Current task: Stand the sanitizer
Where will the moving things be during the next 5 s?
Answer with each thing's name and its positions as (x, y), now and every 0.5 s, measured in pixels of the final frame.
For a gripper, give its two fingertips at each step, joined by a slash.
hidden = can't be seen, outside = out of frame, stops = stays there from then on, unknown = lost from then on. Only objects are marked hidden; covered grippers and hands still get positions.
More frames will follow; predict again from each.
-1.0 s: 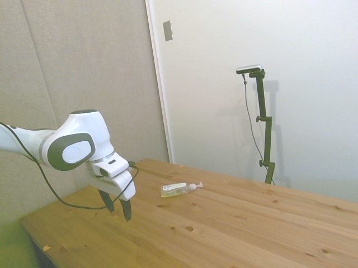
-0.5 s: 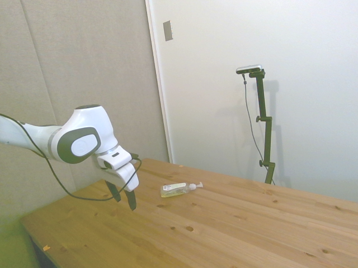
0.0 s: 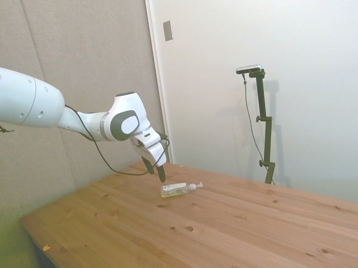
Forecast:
clear sanitizer pump bottle: (178, 190) (178, 190) (178, 190) (178, 190) (178, 190) (178, 191) (177, 192) (182, 183) (184, 176) (184, 181) (186, 181)
gripper: (154, 181)/(144, 173) (182, 174)/(174, 166) (192, 179)/(185, 171) (194, 188)/(188, 179) (196, 192)/(189, 183) (196, 192)/(191, 185) (193, 188)/(192, 186) (196, 172)/(195, 170) (194, 160)/(193, 159) (191, 166)/(190, 164) (190, 169)/(189, 167)

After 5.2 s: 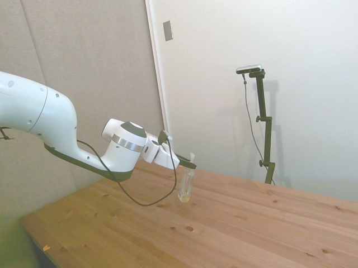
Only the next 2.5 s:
clear sanitizer pump bottle: (187, 181) (196, 178) (202, 178) stops
gripper: (193, 166)/(192, 164) (202, 163)/(201, 161) (209, 160)/(207, 159) (208, 163)/(207, 161) (206, 165)/(205, 163) (198, 167)/(195, 163)

